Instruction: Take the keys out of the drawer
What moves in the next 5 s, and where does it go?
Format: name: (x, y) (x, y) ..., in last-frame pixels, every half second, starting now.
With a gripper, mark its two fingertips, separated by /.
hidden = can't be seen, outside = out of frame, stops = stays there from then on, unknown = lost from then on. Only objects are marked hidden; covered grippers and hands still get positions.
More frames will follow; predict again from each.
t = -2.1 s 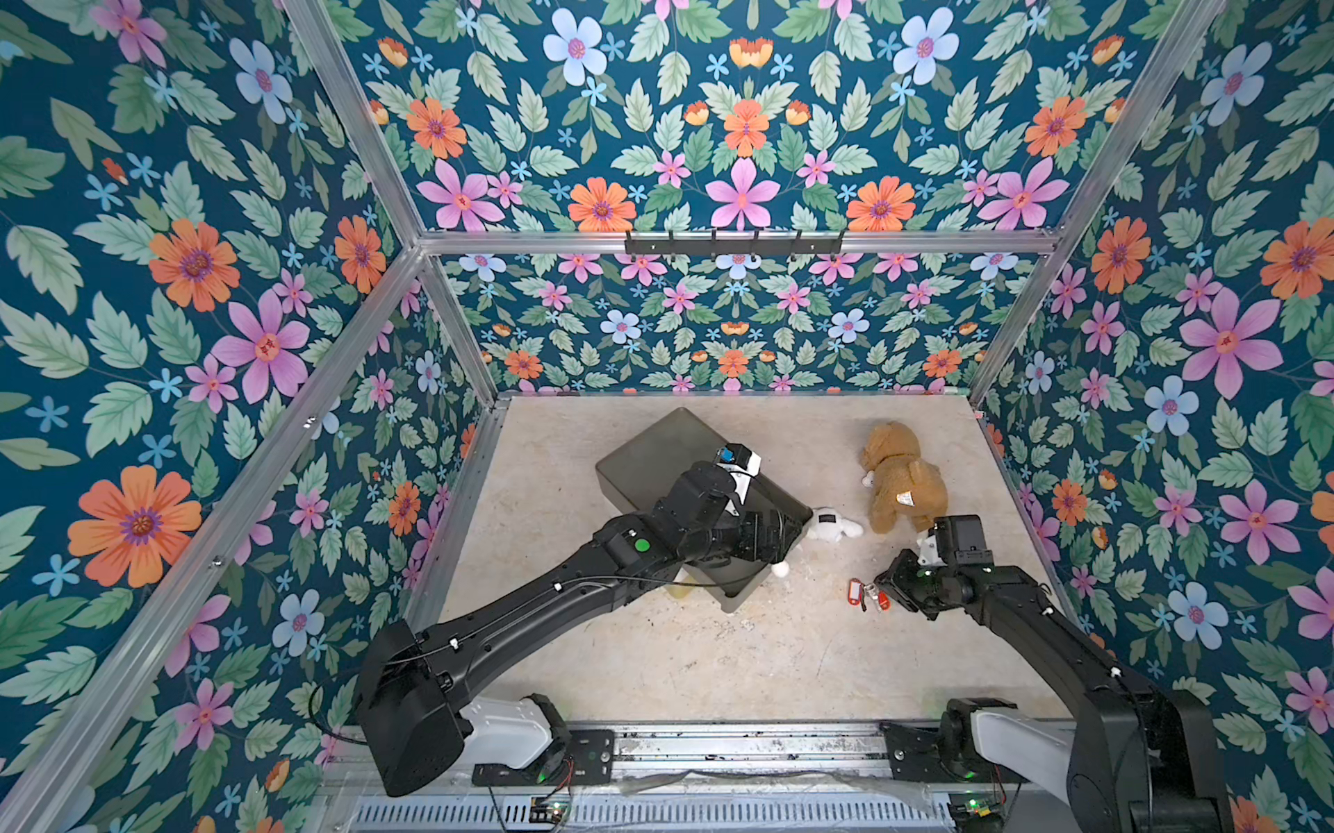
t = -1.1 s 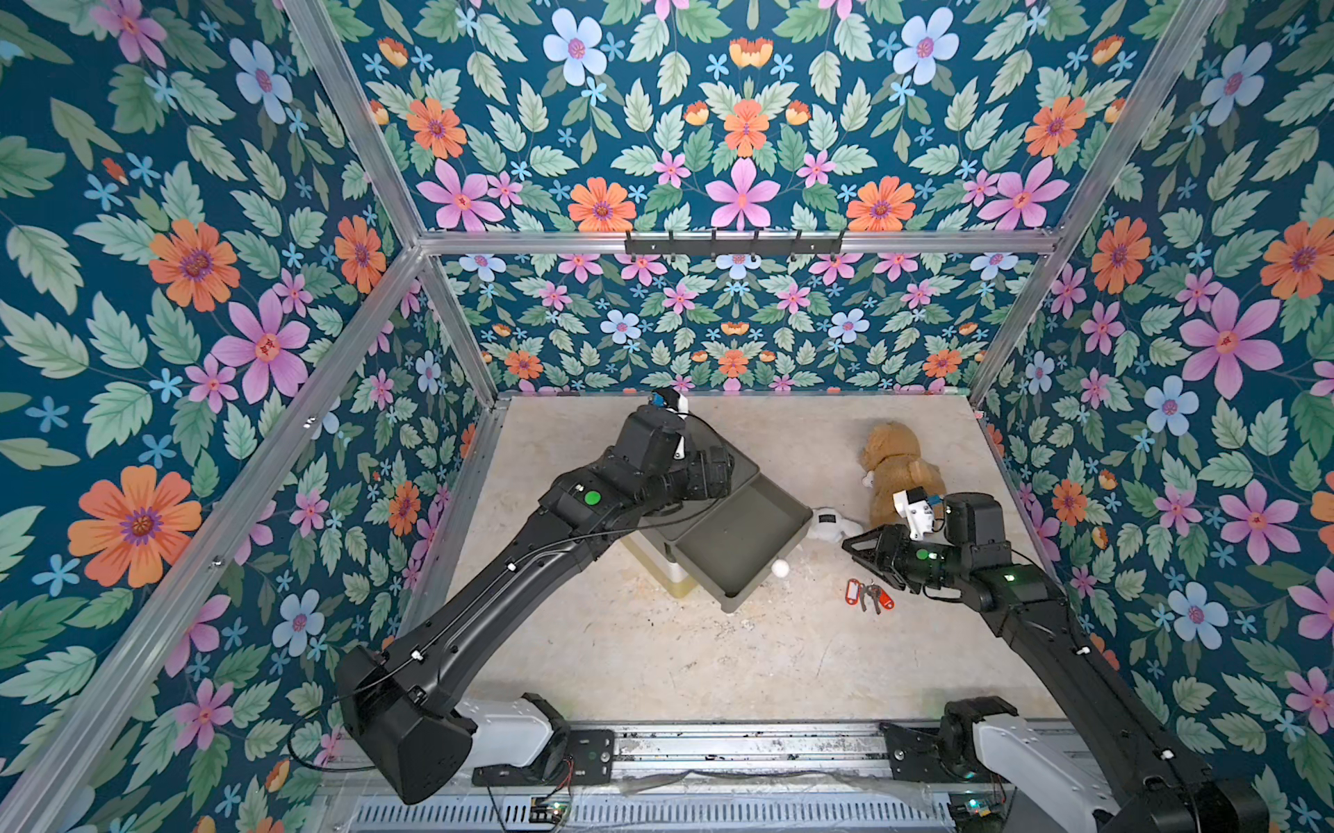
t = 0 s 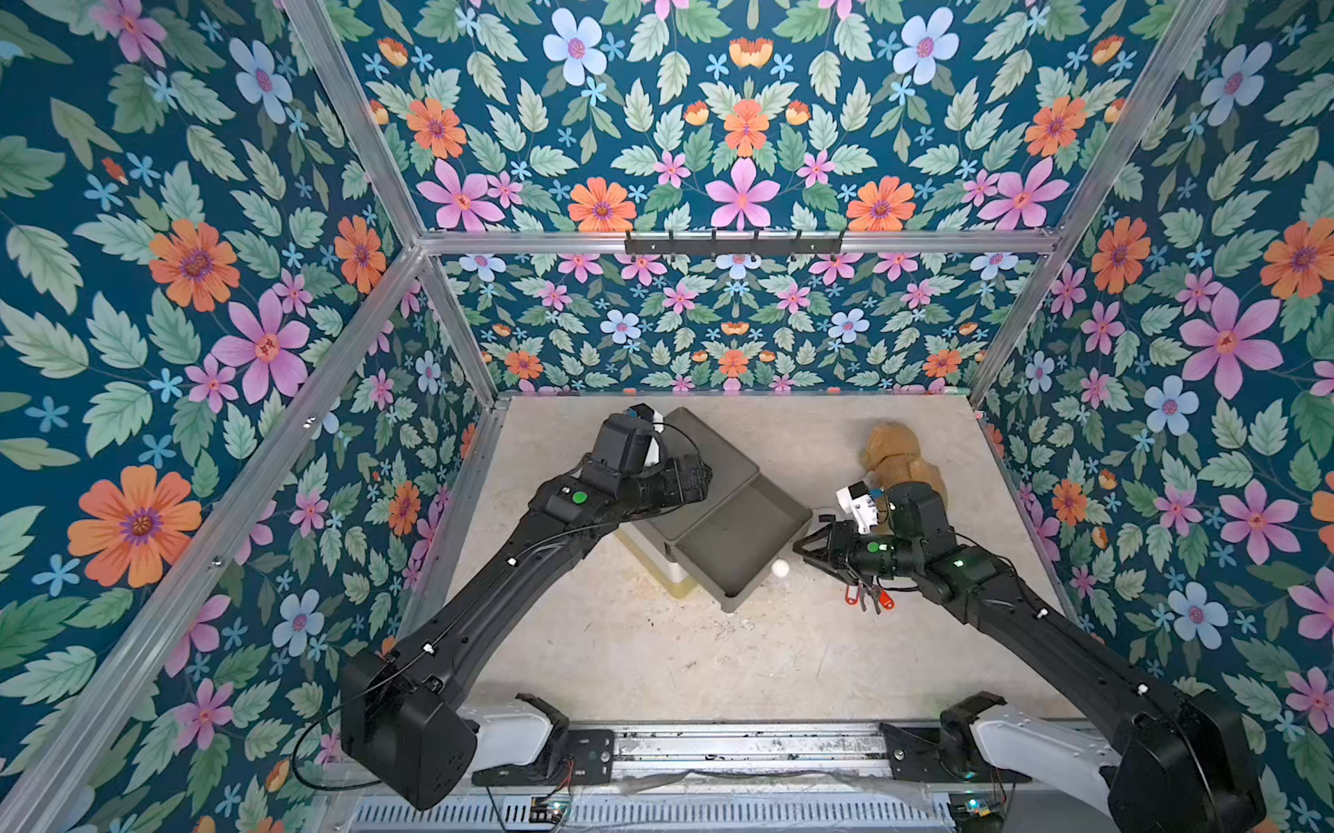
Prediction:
grey drawer with white knob: (738, 537) (729, 529) (711, 516) (698, 507) (685, 496) stops
left gripper: (709, 469)/(704, 496) (699, 469)/(693, 498) (673, 485)/(669, 519) (671, 491)/(666, 524) (668, 496)/(664, 530) (677, 479)/(671, 512) (695, 441)/(687, 472) (703, 435)/(695, 464) (704, 453)/(696, 480) stops
right gripper: (794, 546)/(805, 558) (779, 540)/(792, 555) (761, 531)/(773, 546) (747, 523)/(761, 537) (735, 516)/(749, 531) (769, 516)/(782, 533) (772, 532)/(788, 551) (752, 542)/(767, 560) (727, 545)/(740, 562) (718, 540)/(730, 558) (718, 541)/(728, 557)

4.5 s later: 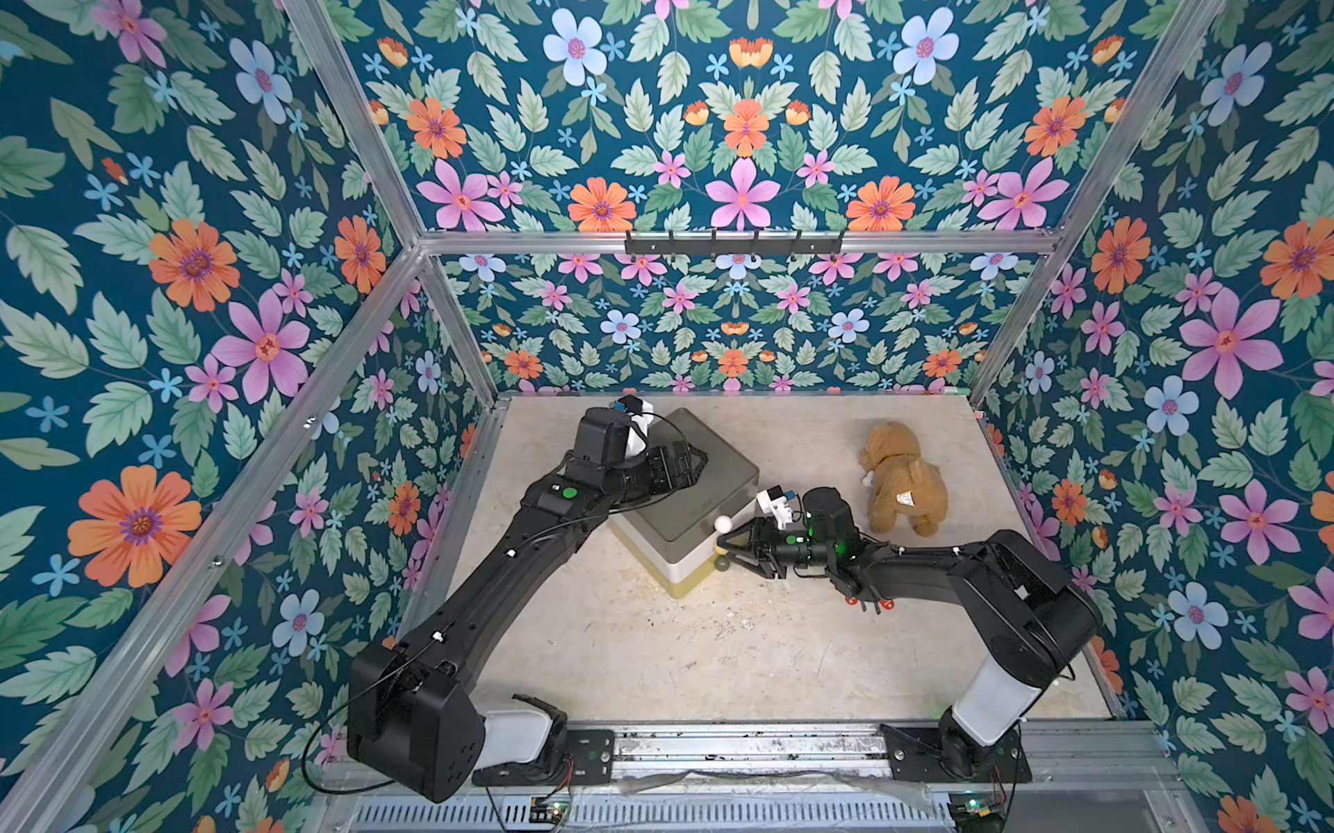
white drawer with yellow knob: (684, 519) (687, 522) (707, 537) (726, 552) (738, 562) stops
key with green tag: hidden hidden (727, 544) (743, 559) (757, 573) stops
left gripper: (704, 454)/(696, 481) (703, 455)/(695, 483) (702, 456)/(694, 483) (702, 456)/(694, 483) (703, 455)/(695, 482) (702, 451)/(692, 481) (687, 457)/(677, 492) (670, 472)/(662, 508) (663, 479)/(656, 515) stops
right gripper: (717, 539)/(730, 558) (719, 541)/(728, 557) (736, 559)/(745, 572) (757, 581)/(767, 593) (772, 596)/(783, 609) (776, 572)/(791, 588) (765, 545)/(781, 559) (744, 545)/(759, 557) (739, 550)/(752, 559) (739, 554)/(749, 560) (749, 547)/(756, 553)

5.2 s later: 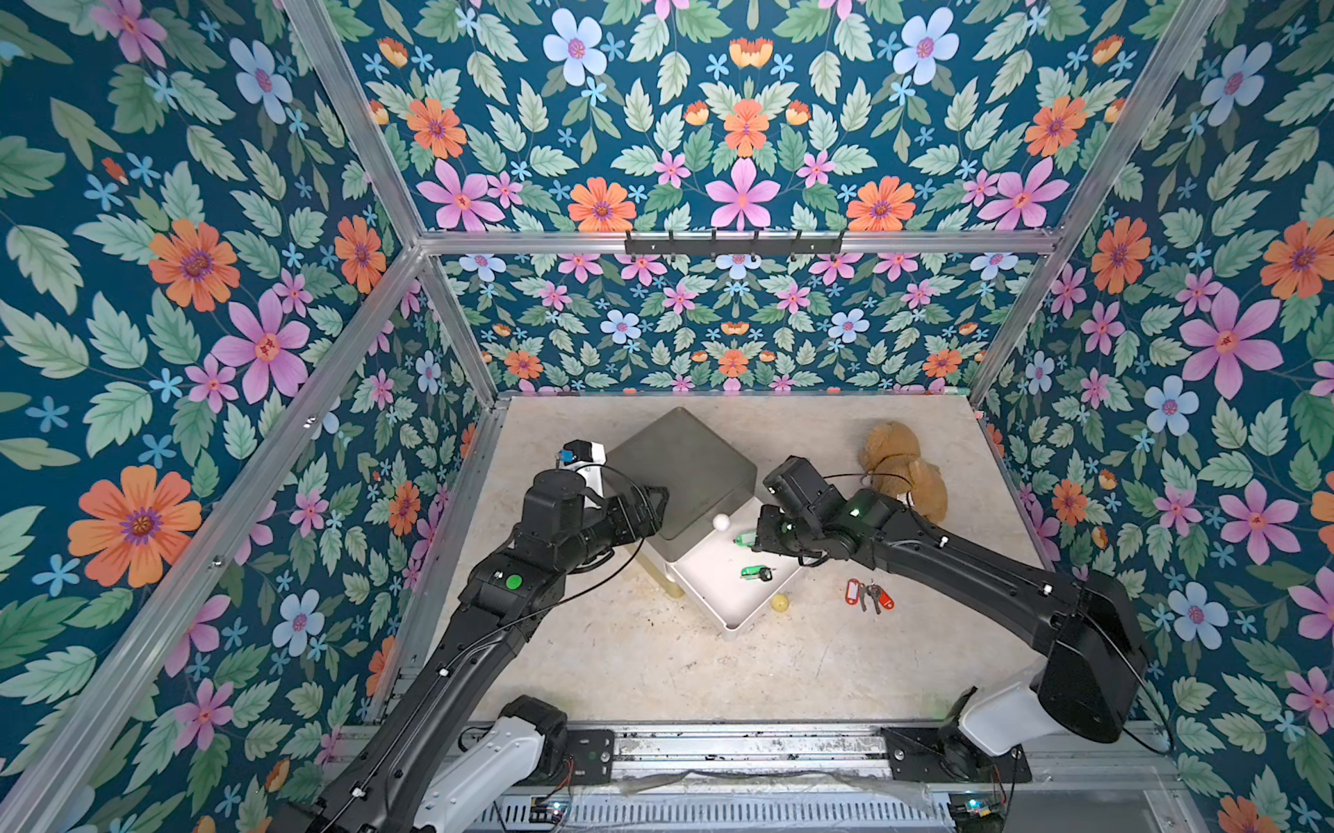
key with green tag: (748, 539) (811, 542) (850, 572) (858, 626) stops
key with green tag: (757, 573) (785, 559) (799, 554) stops
left gripper: (665, 491)/(659, 527) (705, 509)/(694, 546) (707, 510)/(696, 552) (706, 511)/(695, 555) (707, 516)/(696, 558) (707, 519)/(696, 560) (702, 521)/(694, 562) (694, 524)/(687, 567) stops
right gripper: (755, 541)/(761, 548) (819, 544)/(823, 554) (858, 572)/(862, 583) (866, 623)/(870, 631) (864, 618)/(868, 626) (859, 616)/(865, 627) (863, 596)/(875, 612) (821, 556)/(838, 569) (788, 527)/(809, 537) (790, 538)/(811, 544) (792, 542)/(811, 548)

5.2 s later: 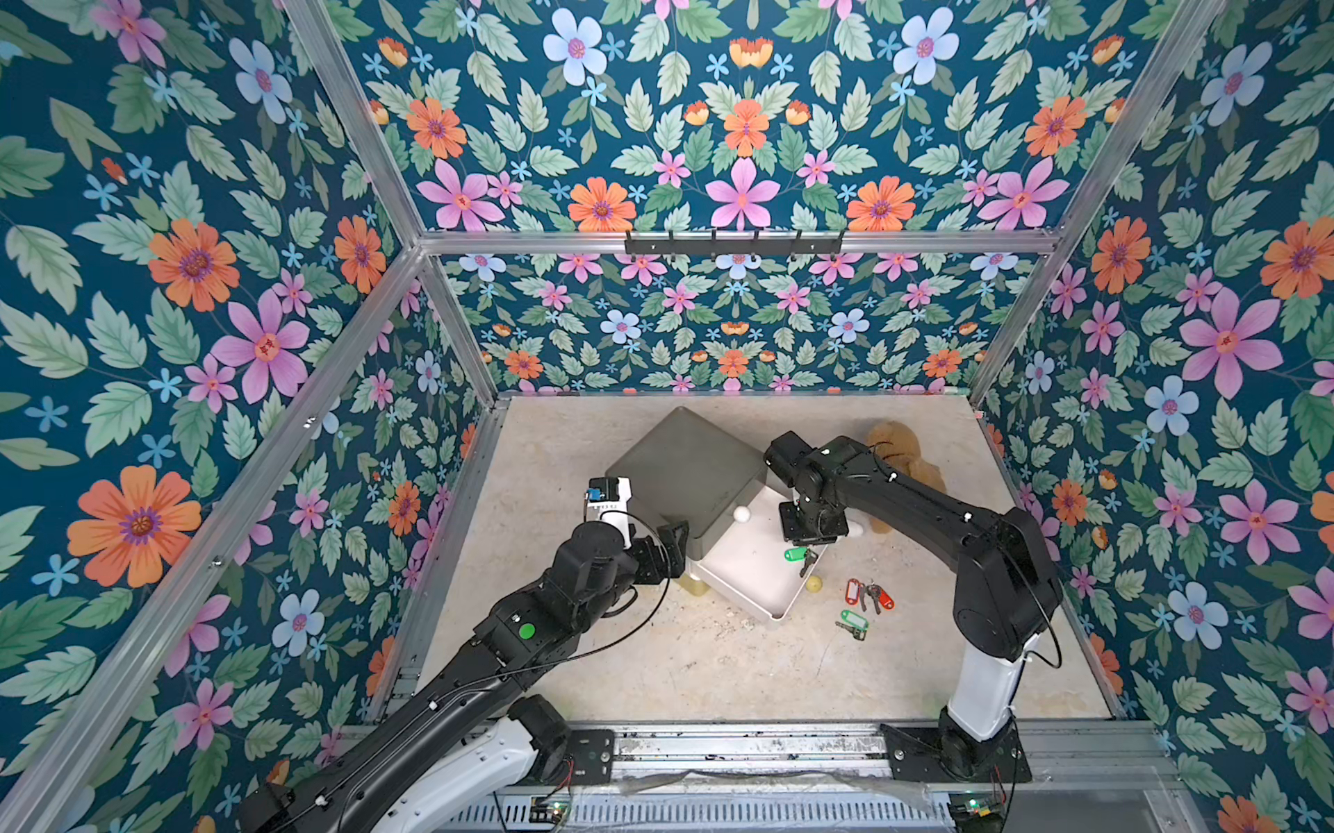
key with green tag: (800, 554) (800, 554) (800, 536) (805, 516) hidden hidden (886, 633) stops
left gripper: (686, 525)/(680, 571) (684, 523)/(677, 571) (686, 516)/(679, 563) (726, 510)/(716, 554) (804, 527)/(785, 569) (831, 546)/(811, 587) (830, 549)/(812, 588) (829, 547)/(810, 586) (823, 541)/(805, 582) (813, 529)/(796, 573) (721, 473)/(717, 512)
right gripper: (792, 544)/(811, 550) (798, 548)/(811, 550) (797, 530)/(805, 532) (818, 512)/(826, 517) (870, 540)/(876, 549) (881, 600)/(887, 608) (878, 622)/(884, 630) (881, 621)/(889, 633) (879, 610)/(891, 628) (867, 589)/(884, 610) (838, 564)/(859, 585)

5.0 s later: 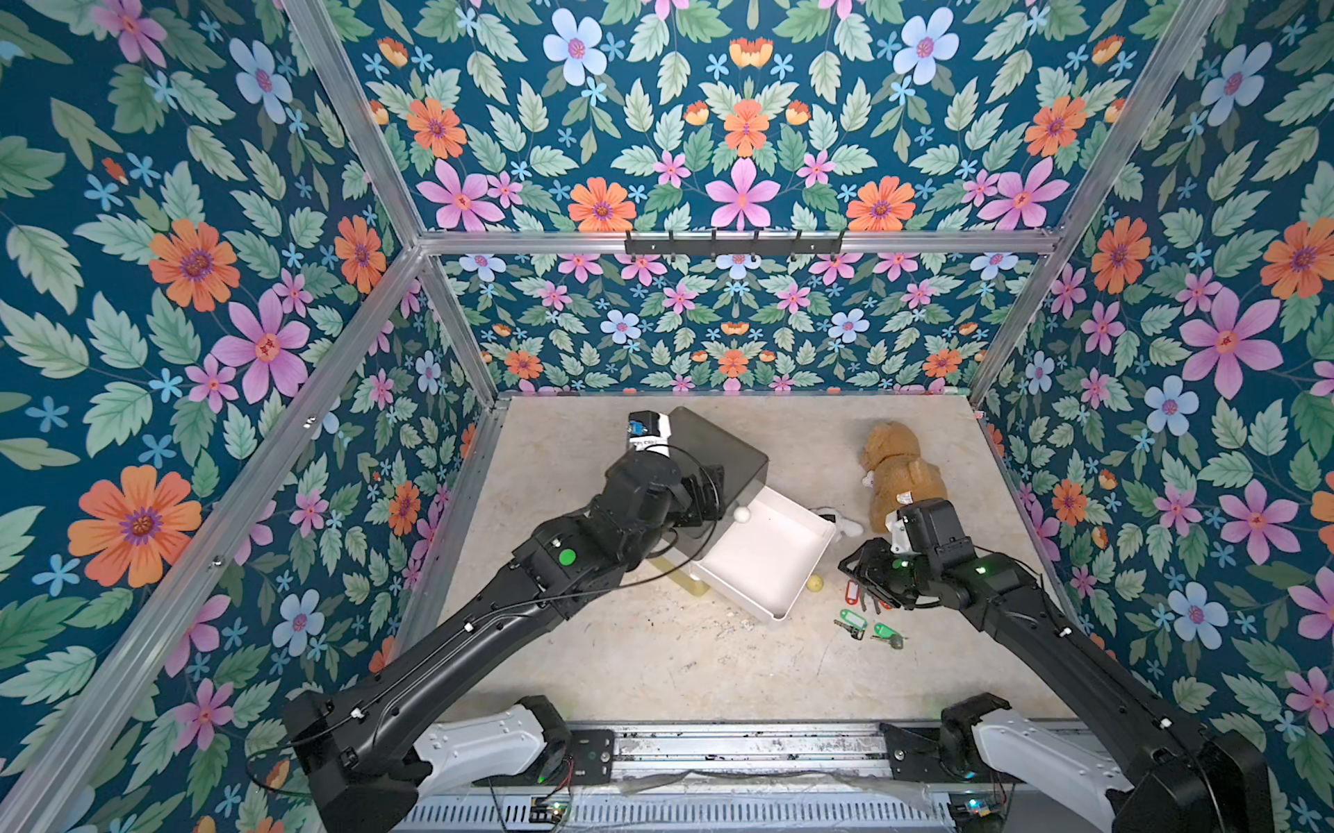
white drawer with yellow knob: (761, 552) (761, 552) (750, 545) (737, 537) (713, 525) (696, 516) stops
left gripper: (721, 473)/(717, 512) (719, 466)/(713, 502) (718, 466)/(712, 501) (715, 466)/(709, 500) (707, 464)/(698, 502) (686, 487)/(677, 529) (687, 490)/(678, 531) (687, 492)/(679, 532) (689, 497)/(680, 536) (680, 503)/(674, 539) (662, 511)/(663, 542)
right gripper: (838, 564)/(859, 585) (827, 552)/(846, 573) (809, 548)/(828, 567) (789, 542)/(808, 559) (765, 527)/(784, 544) (750, 521)/(767, 537) (753, 520)/(769, 536) (755, 519)/(772, 536) (768, 519)/(785, 537) (788, 522)/(805, 540) (798, 526)/(817, 543)

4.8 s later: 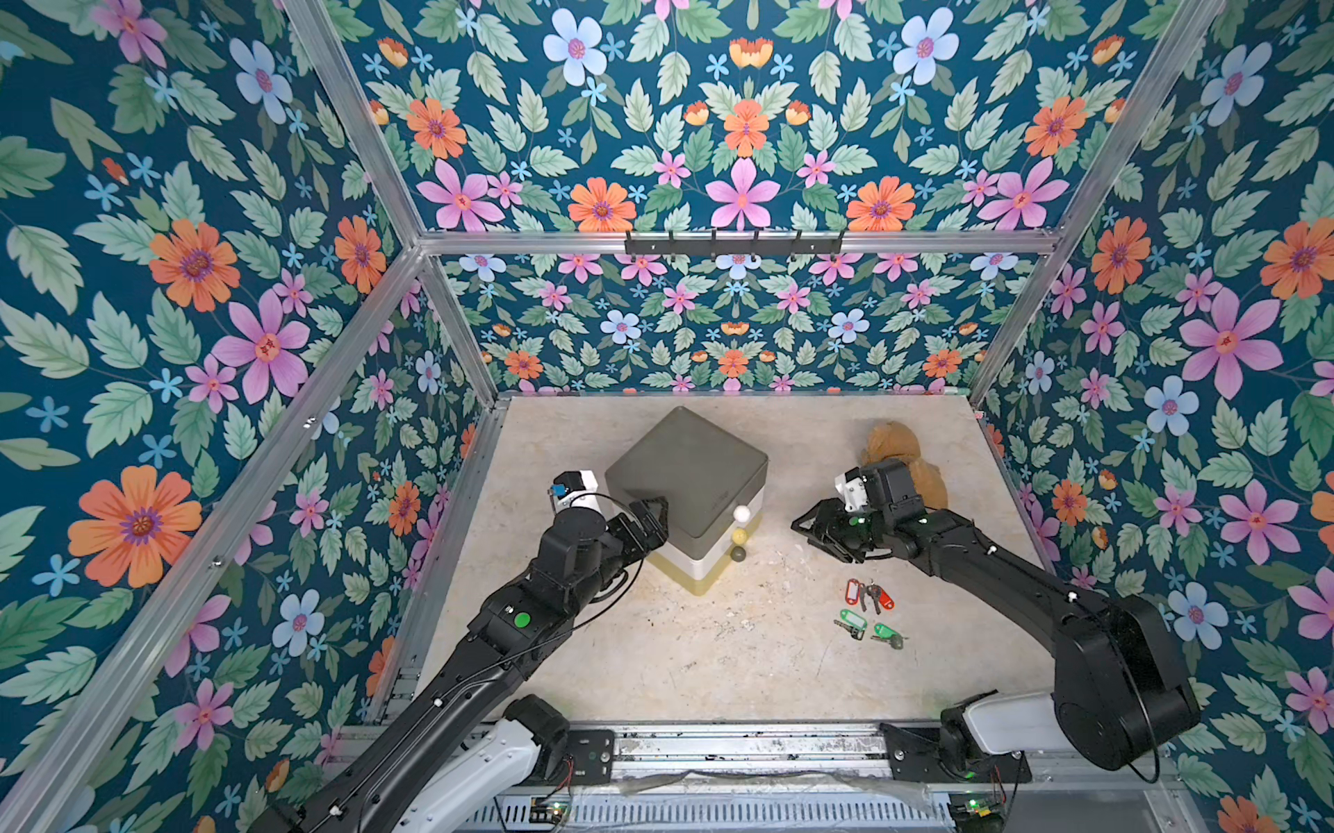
yellow drawer with grey knob: (690, 535) (690, 535) (690, 535) (690, 535) (690, 535) (690, 535) (690, 535) (690, 535) (693, 537) (711, 545) (721, 550)
left gripper: (665, 504)/(665, 537) (657, 521)/(659, 550) (650, 538)/(654, 562) (637, 543)/(641, 564) stops
right gripper: (790, 525)/(809, 541) (811, 527)/(830, 544) (832, 529)/(850, 547) (848, 537)/(866, 556) (792, 548)/(808, 566) (761, 551)/(774, 569) (743, 552)/(755, 568) (737, 551)/(747, 566) (735, 552)/(743, 566) (750, 561)/(757, 574) (759, 566)/(765, 579)

